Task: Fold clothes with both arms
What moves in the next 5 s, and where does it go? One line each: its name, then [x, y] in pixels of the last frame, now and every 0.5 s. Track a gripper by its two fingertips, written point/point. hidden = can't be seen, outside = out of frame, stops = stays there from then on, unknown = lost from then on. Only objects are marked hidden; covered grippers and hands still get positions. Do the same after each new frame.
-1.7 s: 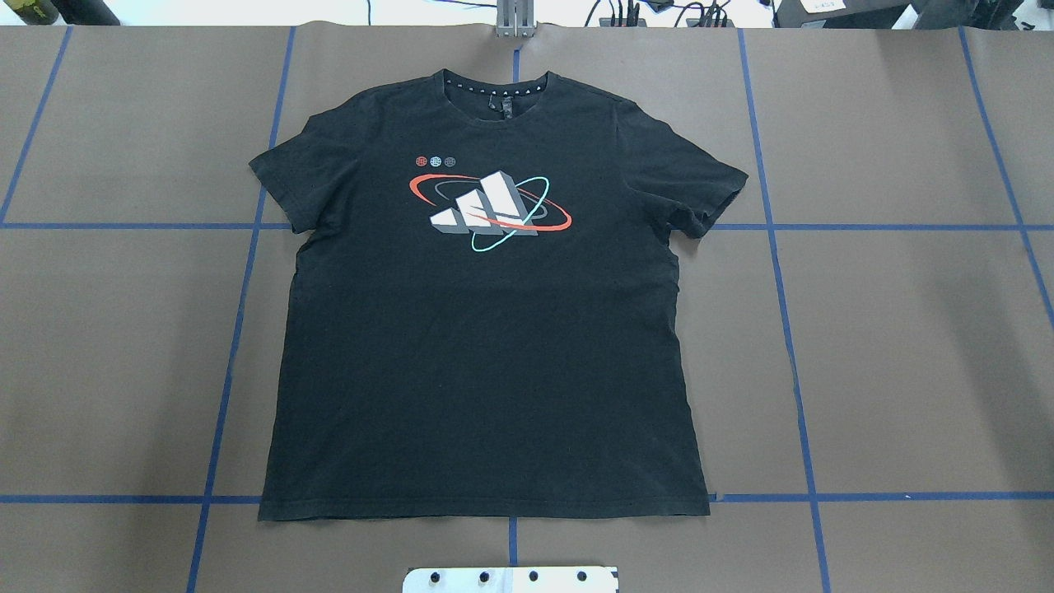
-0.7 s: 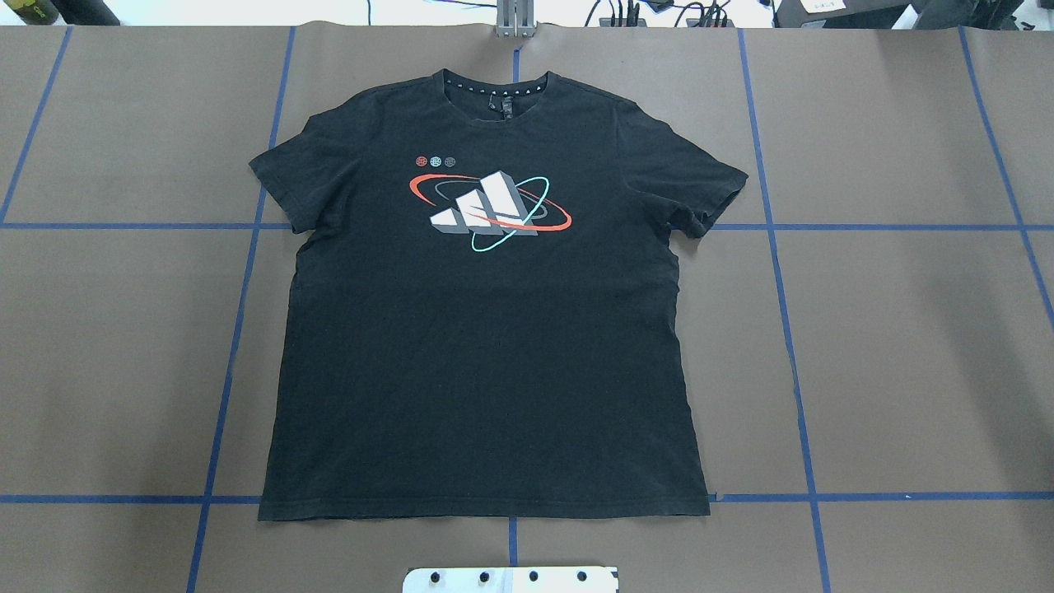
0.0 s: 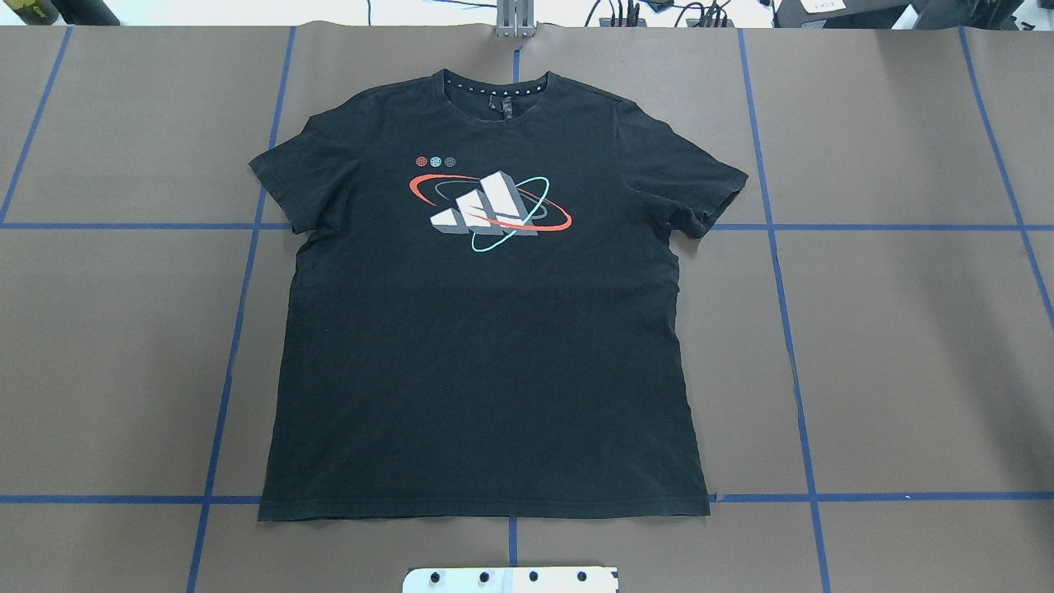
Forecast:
robot's left gripper: outside outside outside outside outside/[51, 87] [9, 60]/[63, 90] stops
robot's right gripper: outside outside [1042, 153]/outside [834, 124]/[892, 121] [729, 135]/[782, 139] [721, 158]/[765, 162] [720, 169]/[758, 171] [719, 176]/[750, 178] [727, 171]/[732, 172] [716, 149]/[717, 149] [653, 116]/[654, 117]

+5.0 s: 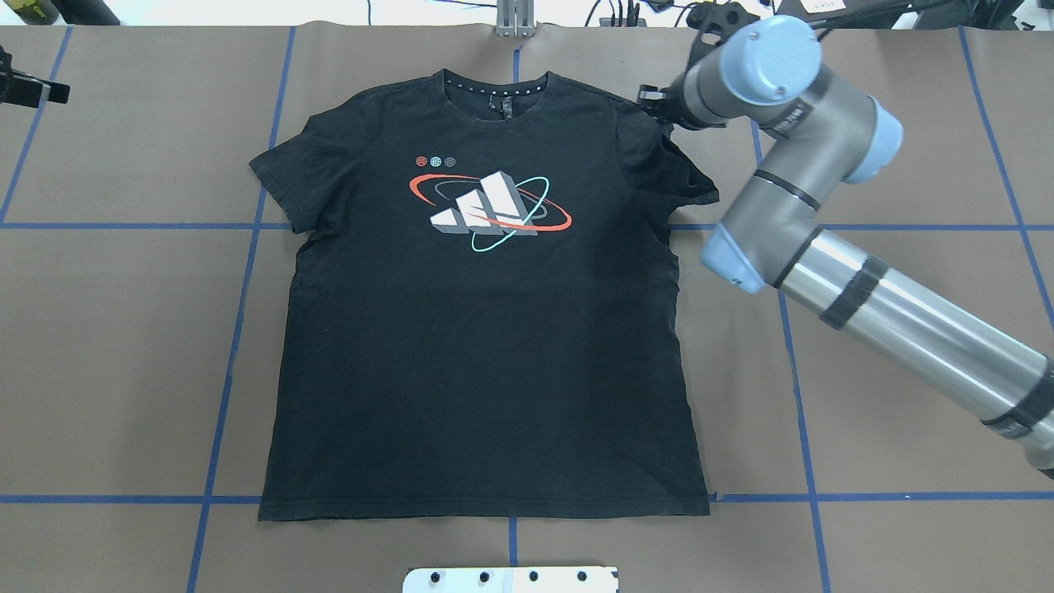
robot's left gripper: [13, 63]/[67, 93] [14, 63]/[67, 93] [19, 64]/[72, 94] [46, 69]/[97, 97] [119, 86]/[174, 99] [180, 108]/[236, 112] [229, 149]/[280, 150] [243, 167]/[286, 168] [244, 157]/[272, 156] [241, 151]/[268, 151] [251, 152]/[269, 152]
robot's right gripper: [659, 118]/[660, 118] [583, 116]/[584, 116] [562, 133]/[563, 133] [537, 133]/[570, 142] [573, 121]/[633, 131] [699, 135]/[764, 137] [790, 159]/[856, 155] stops

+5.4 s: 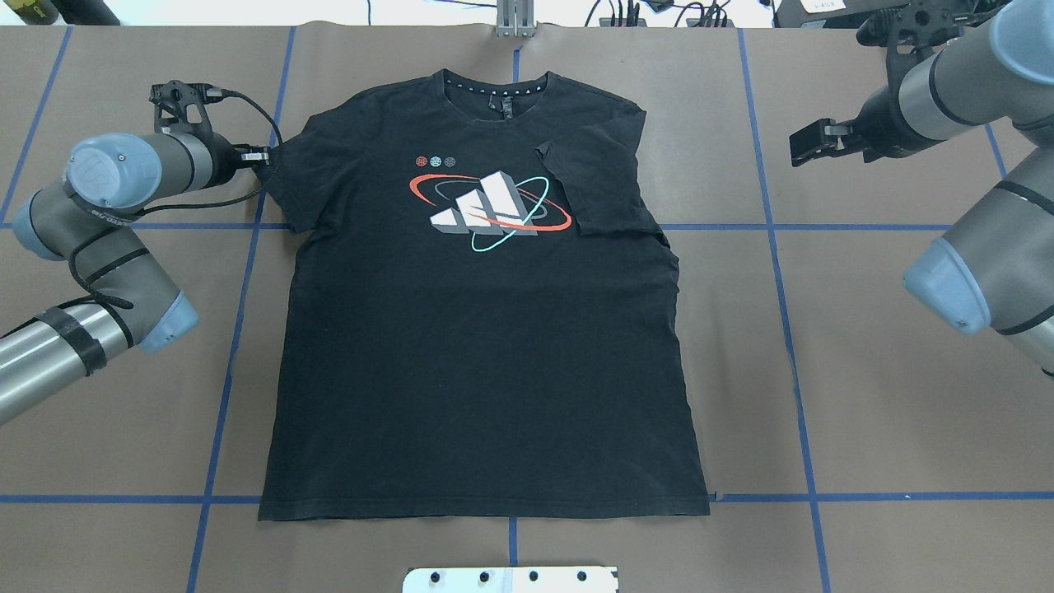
robot's left gripper: [252, 153]/[270, 153] [248, 155]/[266, 155] [249, 156]/[265, 156] [249, 157]/[265, 157] [252, 158]/[264, 158] [260, 157]/[260, 157] [280, 148]/[281, 148] [337, 123]/[338, 123] [409, 149]/[409, 149] [399, 145]/[419, 145] [325, 150]/[385, 160]
robot's right gripper: [794, 159]/[860, 155] [793, 160]/[859, 156] [793, 160]/[859, 156] [793, 160]/[859, 157] [793, 160]/[859, 157] [793, 160]/[859, 157] [793, 160]/[859, 157] [792, 160]/[858, 156] [792, 161]/[858, 157] [787, 157]/[853, 154] [759, 166]/[825, 167]

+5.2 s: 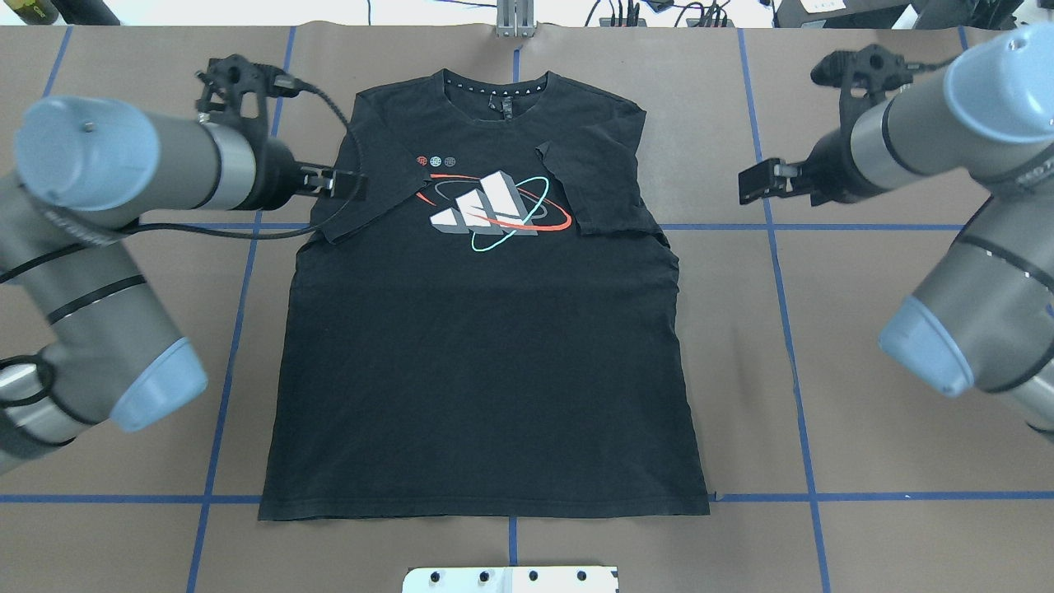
robot's left gripper: [304, 177]/[365, 189] [248, 266]/[309, 281] [256, 374]/[317, 388] [242, 452]/[304, 464] [243, 494]/[305, 506] [256, 501]/[302, 509] [254, 504]/[299, 507] [259, 505]/[297, 507] [267, 506]/[292, 507] [277, 505]/[279, 505] [285, 504]/[287, 504]
robot's right gripper: [742, 201]/[808, 201] [719, 320]/[787, 322] [700, 435]/[770, 435] [690, 458]/[761, 457] stops

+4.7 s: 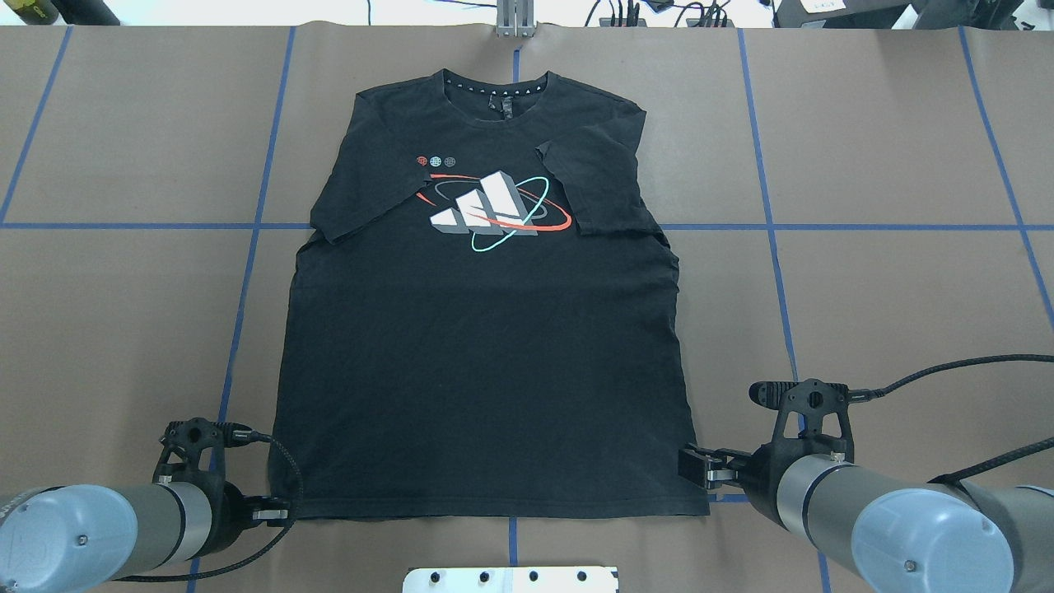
black printed T-shirt: [487, 310] [487, 310] [487, 310] [487, 310] [487, 310] [487, 310] [487, 310] [487, 308] [486, 306] [484, 357] [483, 395]
robot's left gripper: [278, 505]/[281, 505] [287, 503]/[289, 504] [289, 497]/[291, 497] [290, 490]/[292, 490] [290, 488]/[292, 488] [290, 487]/[292, 487] [291, 486]/[293, 486] [293, 485]/[296, 485] [278, 461]/[280, 462] [259, 501]/[261, 502] [241, 578]/[243, 579]
robot's right gripper: [689, 451]/[759, 452] [694, 458]/[762, 462] [680, 484]/[745, 491] [686, 504]/[727, 509] [686, 512]/[718, 516] [699, 515]/[702, 515] [702, 511]/[702, 512] [702, 483]/[703, 484] [703, 450]/[703, 450] [697, 556]/[698, 556] outside

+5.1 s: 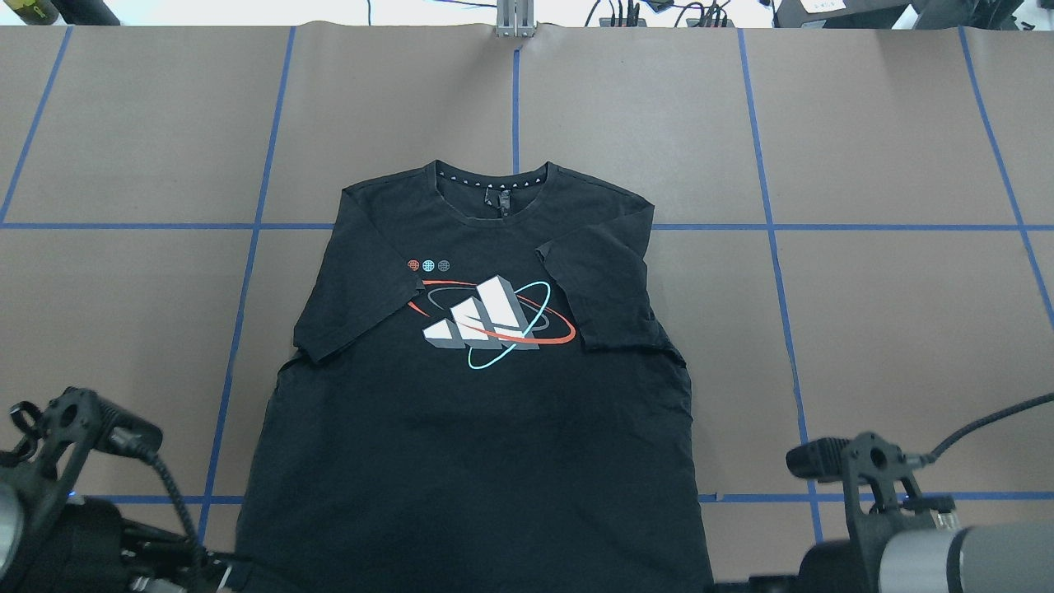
black printed T-shirt: [483, 402] [491, 359] [488, 325] [486, 307] [485, 296] [487, 290] [487, 284] [483, 279] [480, 268] stops
robot's left gripper: [248, 569]/[250, 570] [318, 419]/[320, 420] [288, 301]/[290, 301] [292, 251]/[295, 251] [293, 215]/[295, 215] [313, 182]/[315, 182] [315, 168]/[317, 168] [323, 163]/[325, 163] [313, 144]/[315, 144] [307, 136]/[311, 137] [290, 128]/[335, 138]
robot's right gripper: outside [686, 428]/[687, 428] [690, 331]/[691, 332] [694, 255]/[694, 255] [684, 206]/[685, 207] [680, 186]/[681, 186] [685, 189]/[685, 189] [685, 194]/[686, 194] [691, 187]/[691, 187] [697, 185]/[698, 186] [674, 179]/[717, 185]

